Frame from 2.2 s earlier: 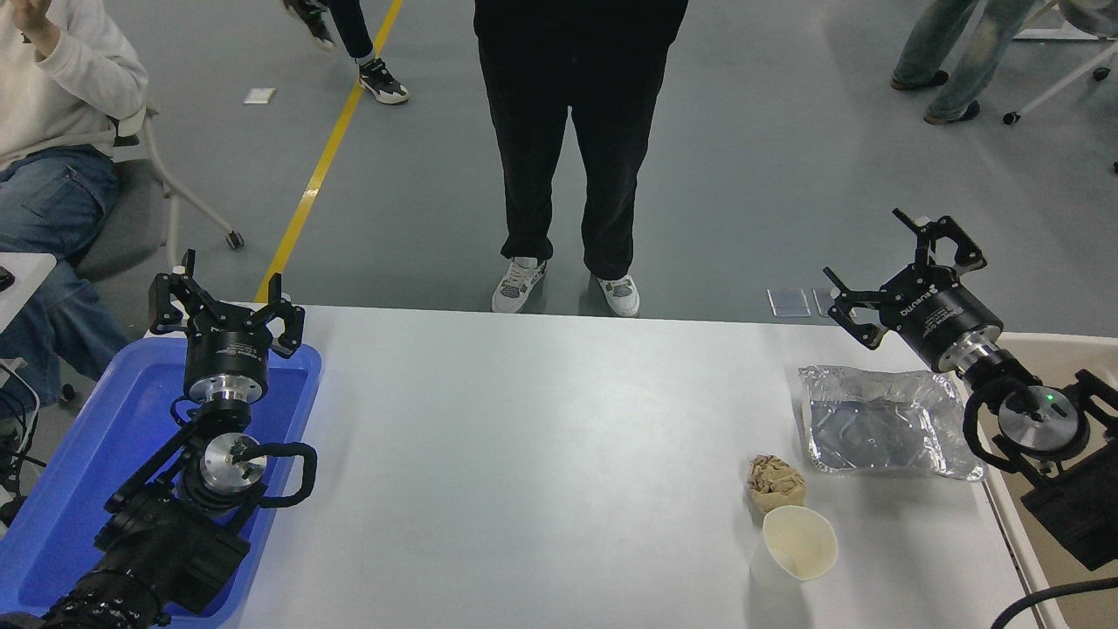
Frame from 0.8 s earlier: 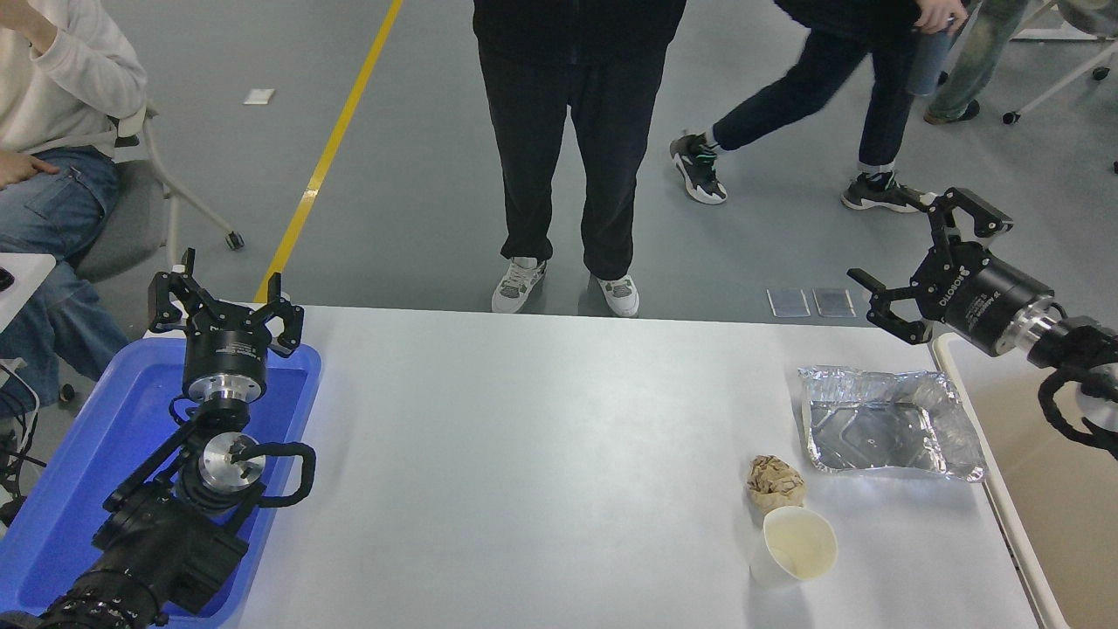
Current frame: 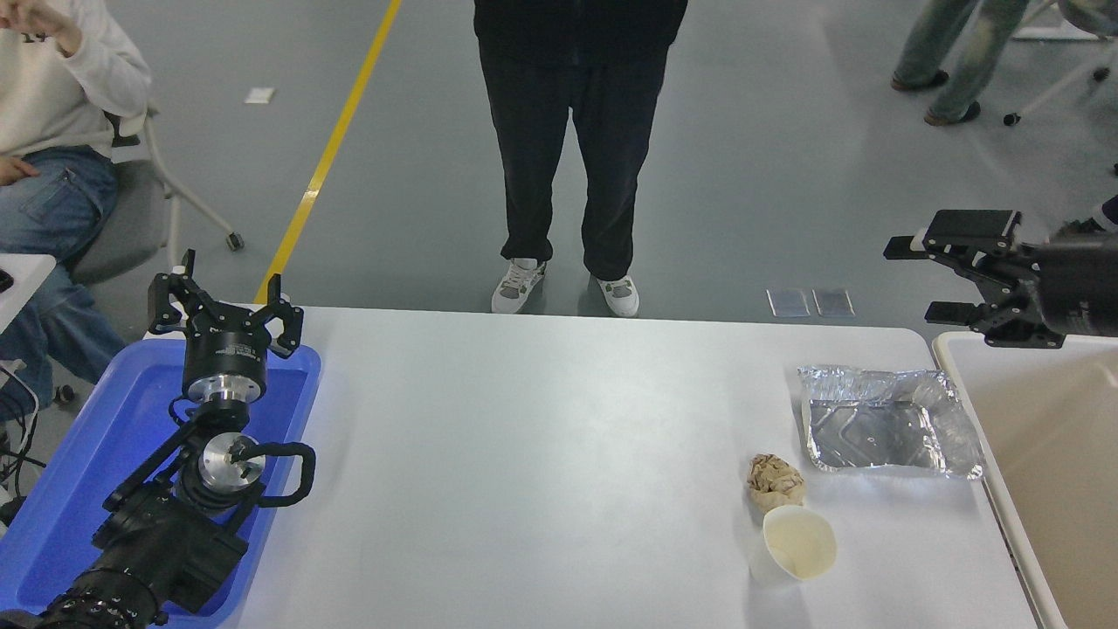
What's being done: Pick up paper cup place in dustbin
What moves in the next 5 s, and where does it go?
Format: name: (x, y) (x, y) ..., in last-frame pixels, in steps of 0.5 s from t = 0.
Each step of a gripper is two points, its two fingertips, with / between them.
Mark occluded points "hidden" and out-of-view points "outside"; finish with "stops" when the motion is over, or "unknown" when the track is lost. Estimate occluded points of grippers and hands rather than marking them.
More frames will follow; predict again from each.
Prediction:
robot's right gripper: (886, 243)/(918, 307) (900, 326)/(962, 365) (880, 327)/(966, 339) (895, 364)/(995, 369) (859, 378)/(962, 387) (832, 440)/(927, 443) (832, 499)/(910, 490) (811, 548)/(883, 540) (796, 547)/(866, 541) (803, 551)/(845, 547) (817, 552)/(817, 552)

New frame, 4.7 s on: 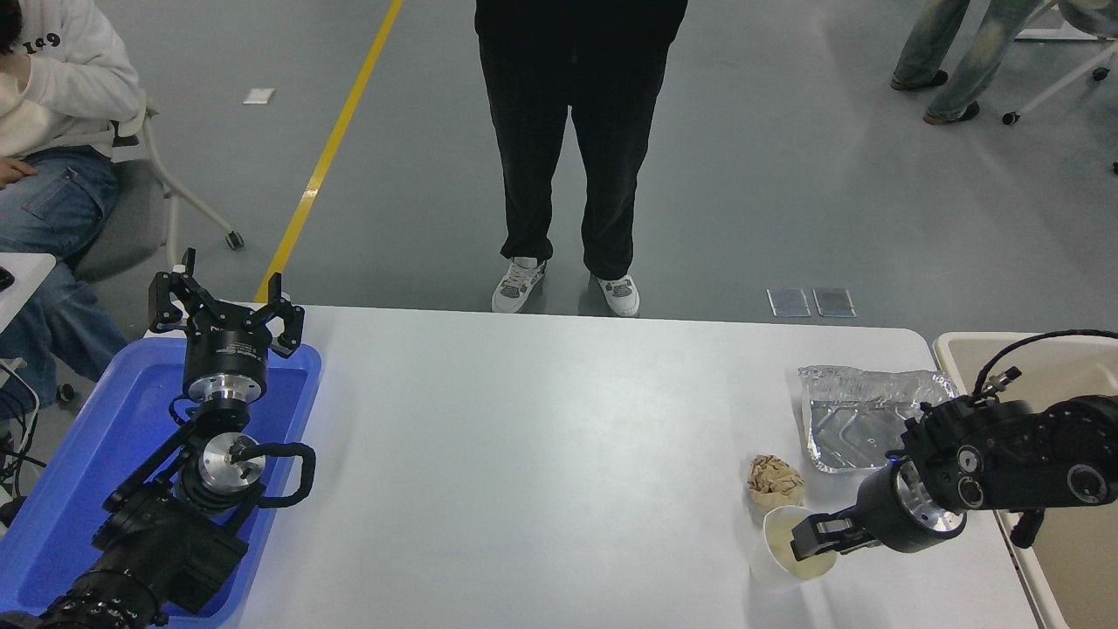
white paper cup: (795, 547) (796, 544) (814, 511) (869, 422) (941, 295) hidden hidden hidden hidden hidden (1069, 507)
robot's right gripper: (805, 553)/(836, 549) (817, 552)/(817, 552) (829, 529)/(829, 529) (901, 423)/(901, 423) (977, 324)/(977, 324) outside outside outside outside outside outside/(1116, 540)

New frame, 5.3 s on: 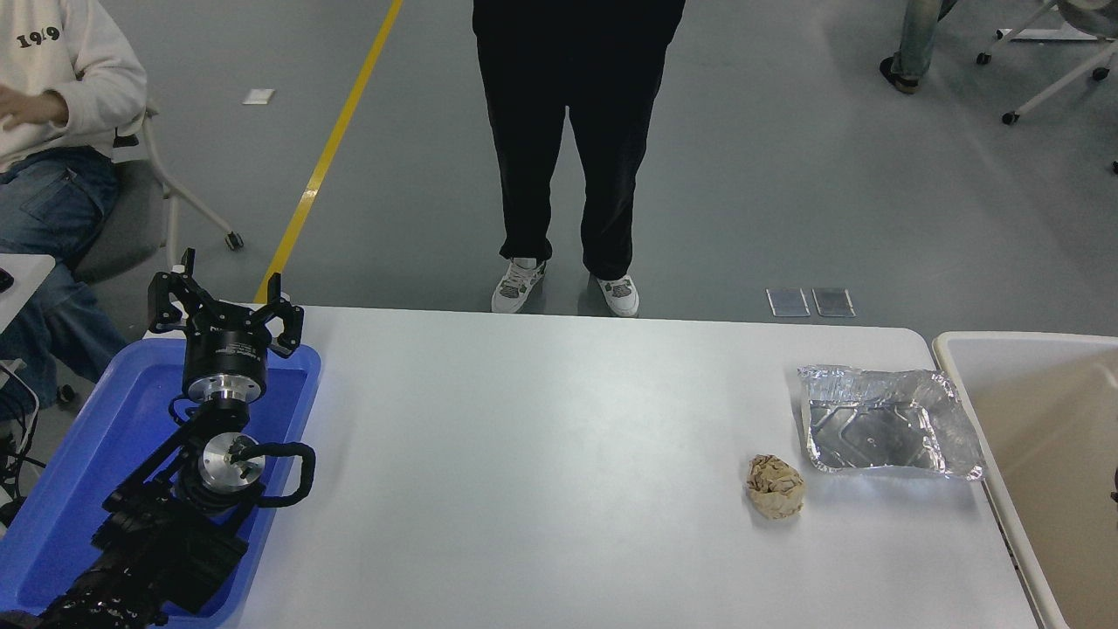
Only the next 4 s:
robot's right gripper: outside outside outside (1059, 202)/(1074, 276) (1015, 196)/(1049, 265) (976, 215)/(1037, 269) (910, 210)/(995, 234) (821, 296)/(914, 292) (751, 394)/(846, 389)

